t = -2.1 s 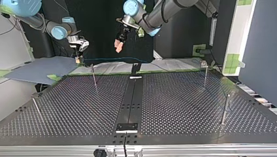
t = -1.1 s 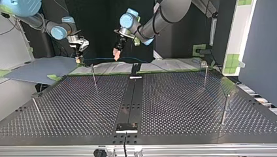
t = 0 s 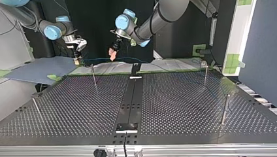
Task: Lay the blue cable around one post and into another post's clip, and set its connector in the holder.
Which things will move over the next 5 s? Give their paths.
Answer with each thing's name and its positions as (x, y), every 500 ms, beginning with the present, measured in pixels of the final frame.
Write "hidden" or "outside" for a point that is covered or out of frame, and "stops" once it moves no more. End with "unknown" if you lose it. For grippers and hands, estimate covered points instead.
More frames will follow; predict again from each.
blue cable with connector: (174, 73) (174, 70) (173, 71) (170, 72) (167, 74) (164, 75) (164, 75) stops
robot's left gripper: (112, 53) (116, 54) (115, 58) (114, 61) (111, 61) (108, 61) (108, 62) (108, 60) (112, 63) (115, 68) (116, 69)
robot's right gripper: (78, 61) (80, 58) (77, 59) (70, 60) (63, 63) (60, 64) (61, 65) (61, 65) (64, 63) stops

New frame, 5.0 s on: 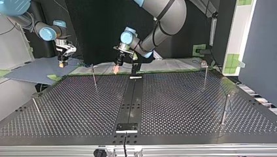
robot's left gripper: (116, 69) (117, 67) (116, 70) (116, 72) (117, 71) (118, 73) (118, 74) (115, 70) (113, 65) (112, 56) (108, 56)
robot's right gripper: (64, 64) (64, 64) (64, 65) (62, 68) (64, 68) (66, 68) stops

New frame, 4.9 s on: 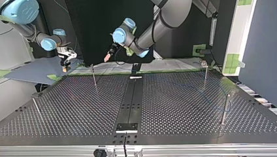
robot's left gripper: (109, 55) (107, 56) (107, 56) (108, 57) (108, 57) (108, 57) (108, 57) (113, 61) (122, 64) (133, 67) (140, 63)

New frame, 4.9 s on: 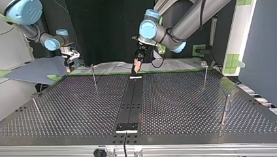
robot's left gripper: (137, 63) (151, 61) (169, 61) (188, 67) (210, 74) (219, 82) (220, 88) (218, 88) (225, 91) (225, 95) (223, 95)

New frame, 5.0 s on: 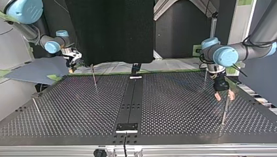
blue cable with connector: (168, 78) (167, 78) (163, 82) (158, 86) (155, 87) (153, 88) stops
robot's left gripper: (223, 95) (221, 94) (221, 93) (220, 94) (220, 94) (219, 94) (218, 94) (218, 94) (217, 94) stops
robot's right gripper: (73, 70) (70, 69) (63, 74) (53, 83) (49, 84) (33, 92) (38, 87) (35, 88) (35, 90) (33, 90) (35, 90)

